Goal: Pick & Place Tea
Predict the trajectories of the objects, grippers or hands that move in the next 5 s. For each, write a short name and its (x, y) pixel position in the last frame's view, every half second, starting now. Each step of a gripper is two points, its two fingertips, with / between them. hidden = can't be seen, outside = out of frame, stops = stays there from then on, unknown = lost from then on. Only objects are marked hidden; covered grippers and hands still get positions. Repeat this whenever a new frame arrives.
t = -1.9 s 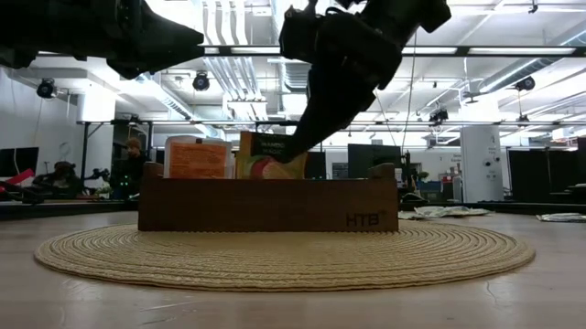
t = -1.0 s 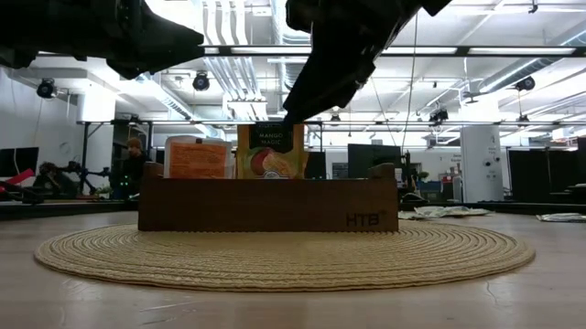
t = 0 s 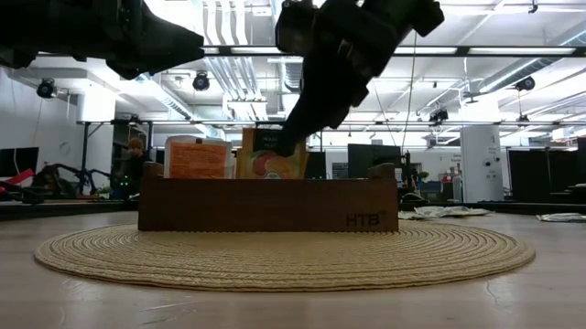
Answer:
wooden tea box: (268, 203) (268, 203) (270, 203) (296, 203) (289, 195) (292, 197) (295, 200) stops
round woven placemat: (285, 253) (285, 253) (287, 253) (323, 251) stops
orange and white tea packet: (198, 174) (198, 174) (199, 174) (223, 174) (220, 178) (224, 180) (228, 182) stops
mango tea packet: (273, 165) (273, 164) (275, 164) (299, 164) (291, 157) (294, 160) (297, 164) stops
robot's left gripper: (203, 52)/(204, 41) (203, 54)/(204, 42) (203, 54)/(204, 43) (203, 54)/(204, 43) (203, 55)/(204, 44) (203, 54)/(204, 43) (203, 55)/(204, 45) (204, 60)/(205, 50) (224, 100)/(228, 89) (227, 89)/(230, 80) (227, 93)/(230, 84)
robot's right gripper: (282, 144)/(282, 144) (335, 145)/(335, 146) (359, 180)/(355, 185) (359, 196)/(358, 197) (348, 188)/(347, 188) (352, 190)/(350, 190) (367, 127)/(361, 133) (425, 140)/(425, 141) (454, 179)/(458, 177) (444, 186)/(450, 186) (448, 221)/(452, 217)

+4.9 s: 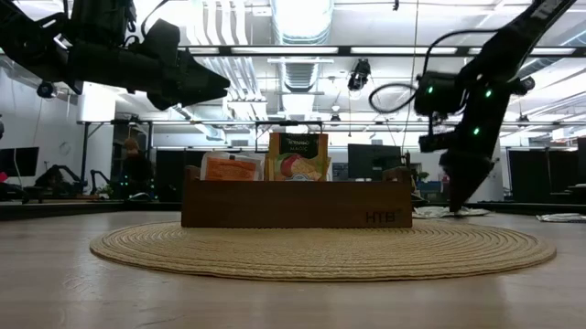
yellow lemon tea packet: (438, 211) (432, 213) (435, 213) (435, 213) (436, 214) (436, 214) (436, 214) (430, 214) (421, 211) (404, 164) (391, 122)
robot's left gripper: (227, 93)/(230, 84) (227, 93)/(230, 84) (226, 89)/(229, 80) (226, 88)/(229, 80) (226, 89)/(229, 81) (226, 88)/(229, 80) (226, 87)/(230, 79) (226, 87)/(230, 78) (226, 88)/(229, 80) (225, 96)/(228, 87) (219, 113)/(222, 103)
robot's right gripper: (452, 212)/(455, 209) (443, 226)/(446, 223) (427, 203)/(427, 203) (417, 163)/(417, 163) (435, 176)/(433, 179) (451, 200)/(448, 198) (445, 205)/(445, 201) (442, 224)/(444, 222) (435, 218)/(435, 218) (413, 168)/(414, 168) (403, 130)/(404, 132)

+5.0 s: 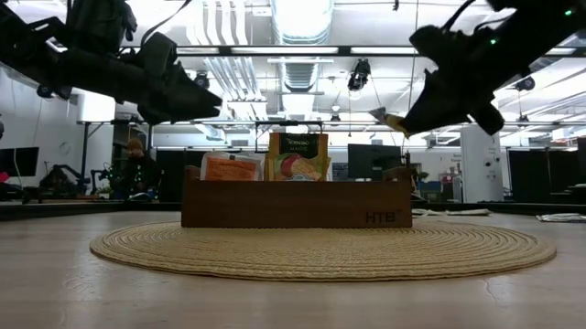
yellow lemon tea packet: (391, 122) (353, 109) (347, 115) (348, 125) (349, 141) (350, 160) (350, 180) (351, 187) (351, 187) (354, 187) (355, 186)
robot's left gripper: (219, 113)/(222, 103) (217, 108)/(220, 97) (212, 92)/(213, 81) (207, 93)/(208, 83) (207, 93)/(208, 83) (207, 93)/(208, 83) (207, 94)/(208, 85) (205, 91)/(206, 81) (201, 63)/(201, 54) (201, 58)/(203, 50) (201, 64)/(204, 58)
robot's right gripper: (403, 130)/(404, 132) (365, 126)/(367, 128) (340, 118)/(343, 120) (352, 138)/(356, 140) (355, 145)/(369, 154) (347, 140)/(379, 158) (355, 113)/(379, 119) (364, 144)/(368, 152) (353, 162)/(353, 168) (343, 179)/(344, 181) (344, 180)/(344, 180)

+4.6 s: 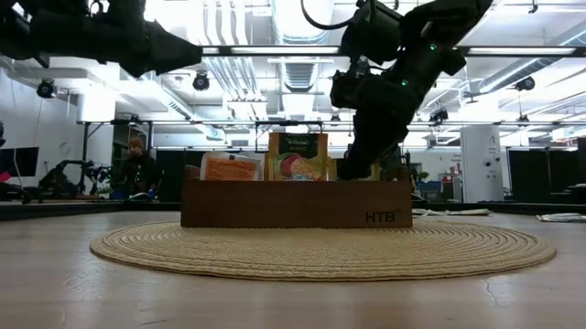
yellow lemon tea packet: (403, 216) (403, 216) (403, 216) (403, 216) (403, 216) (403, 216) (403, 216) (403, 216) (403, 216) (383, 168) (361, 127)
robot's left gripper: (201, 59)/(203, 52) (201, 64)/(204, 58) (201, 64)/(204, 60) (201, 64)/(204, 60) (201, 67)/(204, 63) (201, 67)/(204, 64) (201, 68)/(204, 64) (201, 66)/(204, 63) (201, 63)/(204, 58) (201, 62)/(204, 58) (202, 58)/(205, 48)
robot's right gripper: (344, 180)/(344, 180) (346, 181)/(346, 181) (348, 174)/(348, 174) (353, 175)/(352, 176) (360, 141)/(358, 146) (390, 144)/(389, 148) (413, 169)/(409, 169) (420, 201)/(412, 197) (419, 236)/(412, 233) (404, 203)/(404, 203) (373, 131)/(373, 131)

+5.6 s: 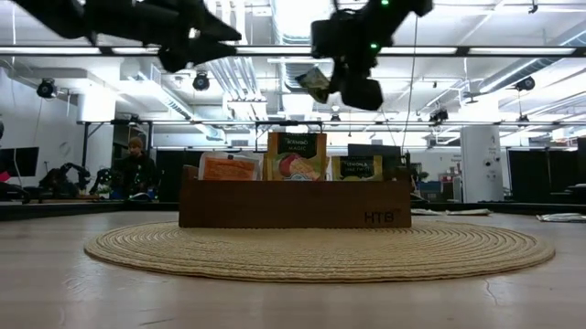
yellow lemon tea packet: (314, 84) (298, 68) (294, 68) (292, 59) (269, 35) (249, 4) (261, 1) (266, 0) (268, 2) (282, 19) (323, 63)
robot's left gripper: (235, 52)/(241, 39) (278, 64)/(286, 55) (292, 59)/(299, 52) (289, 60)/(289, 59) (263, 31)/(263, 30) (235, 0)/outside outside outside outside (261, 21)/(267, 2) (227, 53)/(242, 48)
robot's right gripper: (331, 90)/(331, 90) (315, 74)/(315, 74) (312, 72)/(312, 71) (310, 64)/(310, 63) (314, 35)/(315, 42) outside/(301, 21) outside/(282, 15) outside/(273, 5) (271, 1)/(271, 1) (275, 7)/(275, 7) (334, 54)/(334, 54)

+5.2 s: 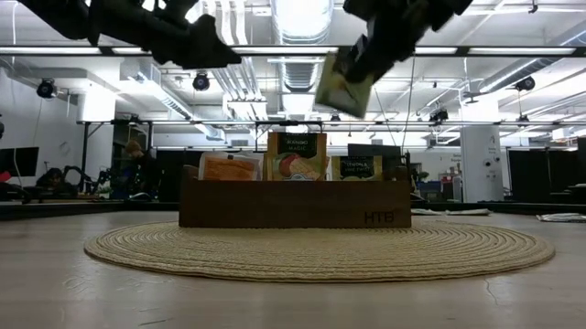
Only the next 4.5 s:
yellow lemon tea packet: (344, 85) (356, 150) (361, 171) (362, 176) (360, 190) stops
robot's left gripper: (227, 64)/(241, 60) (225, 73)/(238, 71) (224, 76)/(237, 74) (223, 80)/(236, 80) (223, 81)/(235, 82) (227, 81)/(237, 80) (226, 83)/(234, 78) (226, 89)/(232, 81) (226, 89)/(232, 81) (228, 80)/(234, 69)
robot's right gripper: (348, 80)/(348, 80) (359, 145)/(358, 145) (363, 164)/(363, 164) (364, 164)/(362, 164) (368, 143)/(361, 141) (384, 137)/(383, 135) (394, 174)/(394, 172) (378, 199)/(380, 197) (382, 227)/(385, 225) (349, 162)/(349, 162)

